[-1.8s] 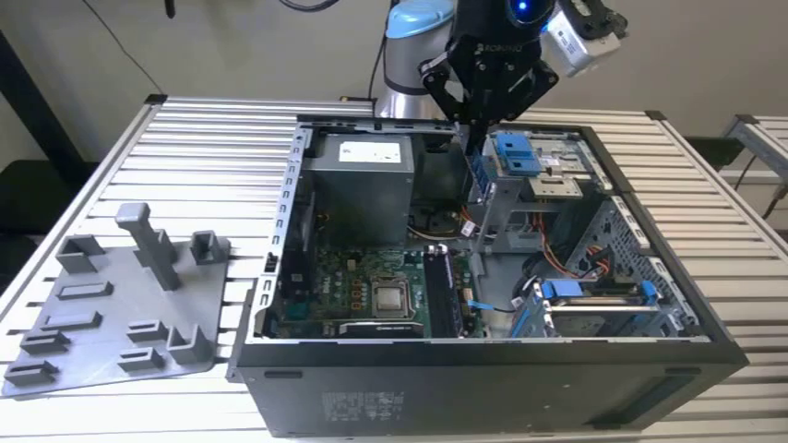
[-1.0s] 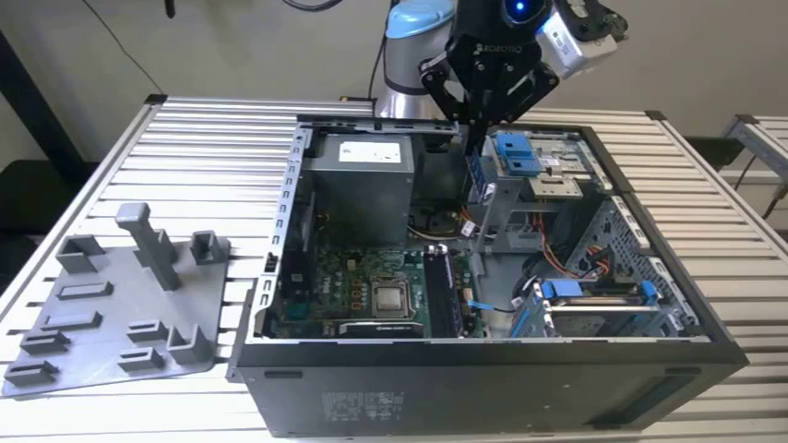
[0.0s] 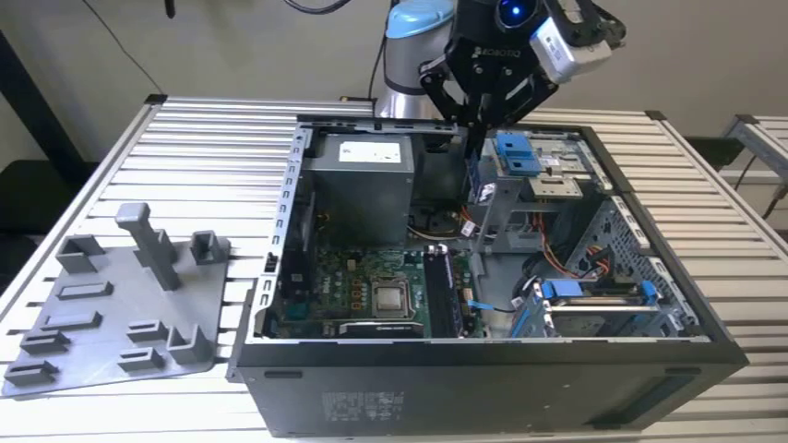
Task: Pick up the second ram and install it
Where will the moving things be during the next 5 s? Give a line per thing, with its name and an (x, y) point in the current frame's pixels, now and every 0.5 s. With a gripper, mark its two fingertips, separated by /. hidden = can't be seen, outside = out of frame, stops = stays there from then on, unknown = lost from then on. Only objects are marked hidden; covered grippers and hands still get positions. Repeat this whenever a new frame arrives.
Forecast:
blue RAM stick: (472, 160) (472, 164) (472, 170) (473, 175) (473, 181) (473, 187) (472, 192) (471, 195) stops
gripper: (472, 150)/(468, 150) (471, 154)/(467, 154) (471, 160)/(467, 160) (472, 166)/(468, 166) (473, 171)/(469, 171) (473, 178)/(469, 178) (473, 183)/(469, 183) (472, 186)/(468, 186) stops

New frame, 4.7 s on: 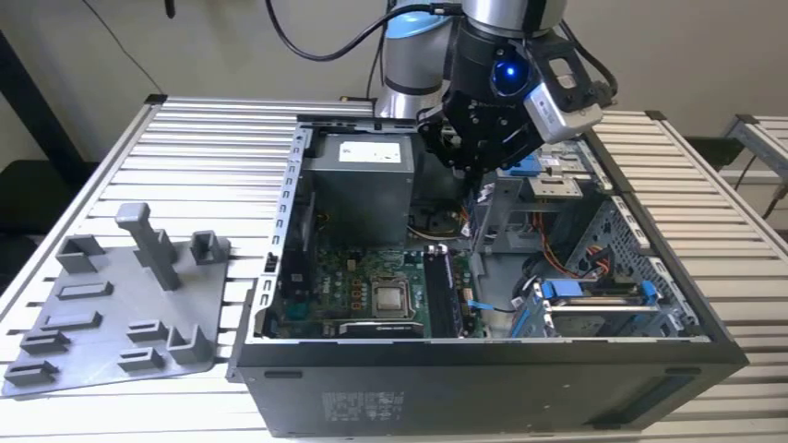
blue RAM stick: (469, 201) (469, 201) (469, 202) (468, 203) (467, 206) (466, 208) (465, 211) (464, 214) (463, 217) (462, 220) (461, 224)
gripper: (470, 190)/(466, 190) (470, 191)/(466, 191) (469, 192)/(466, 191) (469, 193)/(465, 193) (468, 195)/(464, 195) (466, 197)/(463, 197) (466, 200)/(462, 200) (465, 204)/(462, 203) (465, 206)/(461, 205) (464, 209)/(460, 209) (463, 212)/(460, 212)

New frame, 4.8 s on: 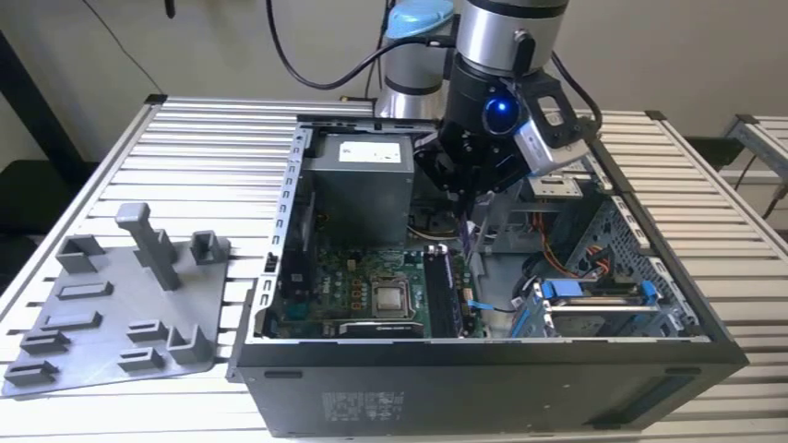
blue RAM stick: (462, 223) (461, 227) (459, 231) (458, 235) (457, 239) (456, 243) (455, 247) (454, 251) (452, 256) (451, 260) (449, 264)
gripper: (464, 211)/(460, 211) (463, 214)/(459, 214) (462, 217)/(458, 217) (462, 220)/(458, 220) (461, 223)/(457, 223) (459, 229)/(456, 229) (459, 233)/(455, 233) (457, 238)/(454, 238) (455, 243)/(452, 243) (454, 249)/(450, 249) (451, 253)/(448, 253)

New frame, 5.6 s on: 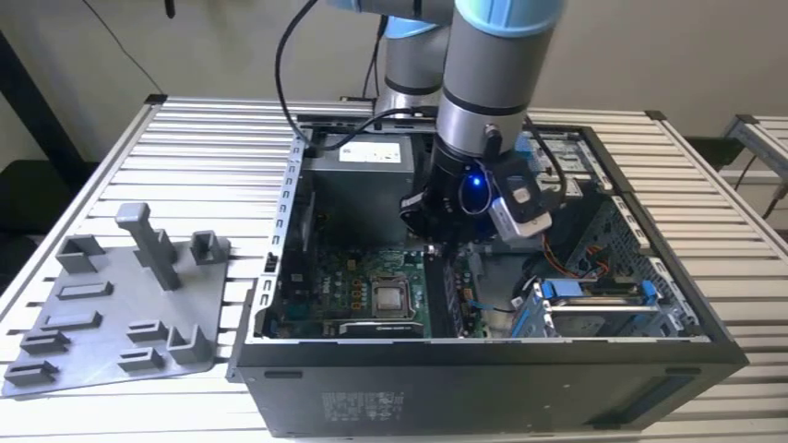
blue RAM stick: (447, 268) (446, 272) (444, 277) (442, 281) (440, 284) (440, 286) (439, 288) stops
gripper: (449, 257)/(446, 257) (448, 260)/(445, 260) (446, 265)/(443, 265) (444, 270)/(441, 270) (444, 274)/(440, 274) (443, 277)/(440, 277) stops

